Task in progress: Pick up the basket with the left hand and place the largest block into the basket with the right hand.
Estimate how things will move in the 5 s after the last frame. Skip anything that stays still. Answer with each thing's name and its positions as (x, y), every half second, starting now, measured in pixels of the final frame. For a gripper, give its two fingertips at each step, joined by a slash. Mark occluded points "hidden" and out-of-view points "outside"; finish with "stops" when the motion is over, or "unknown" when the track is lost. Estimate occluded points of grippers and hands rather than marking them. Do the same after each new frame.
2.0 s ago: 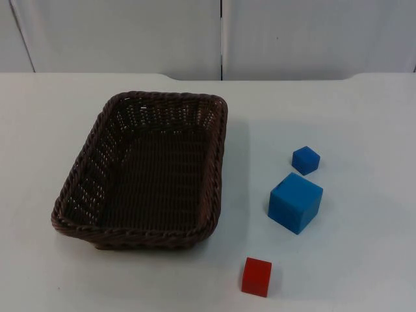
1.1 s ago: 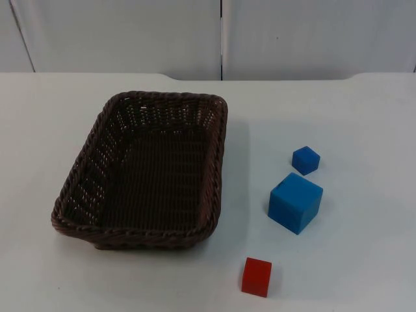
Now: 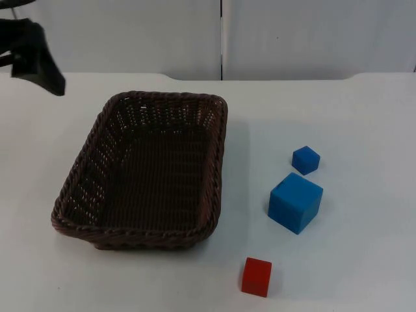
dark brown wicker basket: (147, 172) (147, 172) (147, 172) (147, 172) (147, 172) (147, 172) (148, 173) (151, 160) (150, 122) (150, 84) (138, 113)
left gripper: (62, 94)/(0, 104) (92, 95)/(16, 106) (110, 133)/(42, 141) (126, 165)/(59, 168) (136, 173)/(71, 175) (136, 176)/(72, 177) (126, 184)/(82, 182) (110, 173)/(96, 172) (107, 137)/(93, 137) (103, 101)/(90, 103) (91, 130)/(76, 131)

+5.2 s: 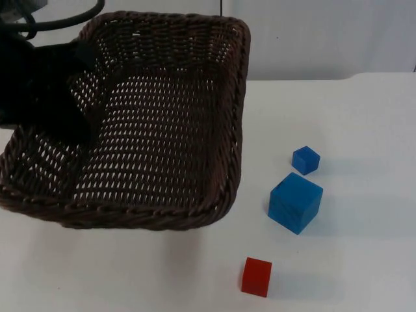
dark brown wicker basket: (135, 123) (116, 182) (111, 199) (110, 203) (109, 205) stops
left gripper: (86, 140)/(72, 141) (68, 189)/(53, 192) (62, 203)/(46, 206) (59, 206)/(43, 209) stops

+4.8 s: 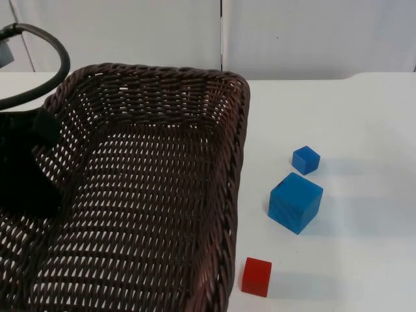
large blue cube: (296, 203) (296, 203) (296, 203) (296, 203) (296, 203) (296, 203) (297, 202) (300, 197) (316, 129) (367, 28) (378, 2)
right gripper: outside (351, 142)/(358, 155) (315, 165)/(323, 177) (297, 189)/(306, 200) (271, 203)/(280, 213) (266, 208)/(276, 219) (273, 206)/(285, 217) (276, 201)/(288, 212) (291, 130)/(304, 143) (341, 22)/(355, 38) (351, 0)/(365, 9)

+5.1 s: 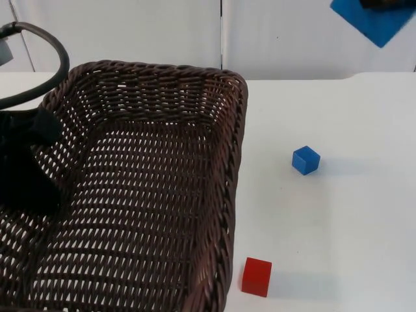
dark brown wicker basket: (109, 202) (110, 201) (110, 201) (110, 201) (110, 202) (110, 203) (110, 203) (112, 200) (122, 186) (143, 161) (162, 146)
large blue cube: (378, 1) (322, 4) (190, 43) (167, 95) (162, 125) (157, 137) (154, 144) (154, 142) (160, 132) (172, 117) (184, 110)
left gripper: (57, 207)/(42, 209) (58, 205)/(43, 207) (58, 205)/(43, 207) (58, 205)/(43, 207) (58, 206)/(43, 208) (58, 207)/(43, 209) (58, 207)/(43, 209) (60, 206)/(44, 207) (72, 196)/(57, 198) (97, 178)/(82, 180) (118, 168)/(105, 169)
right gripper: (351, 0)/(365, 7) (296, 0)/(311, 10) (153, 36)/(168, 56) (133, 90)/(149, 108) (146, 92)/(162, 111) (169, 55)/(187, 75) (228, 31)/(247, 56) (340, 18)/(355, 50) (408, 0)/(415, 36) outside outside

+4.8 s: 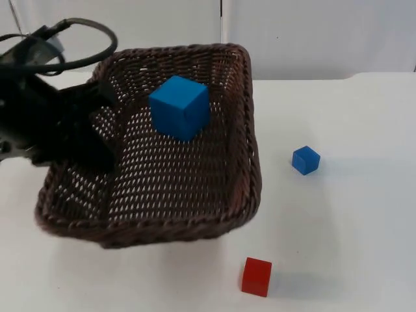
dark brown wicker basket: (155, 146) (171, 147) (187, 148) (191, 165) stops
large blue cube: (179, 108) (190, 113) (201, 118) (214, 140) stops
left gripper: (111, 168)/(98, 170) (128, 168)/(115, 169) (146, 168)/(133, 169) (165, 155)/(124, 168) (174, 138)/(125, 158) (162, 127)/(112, 143) (141, 113)/(84, 130) (120, 99)/(57, 116) (51, 19)/(0, 42) outside outside

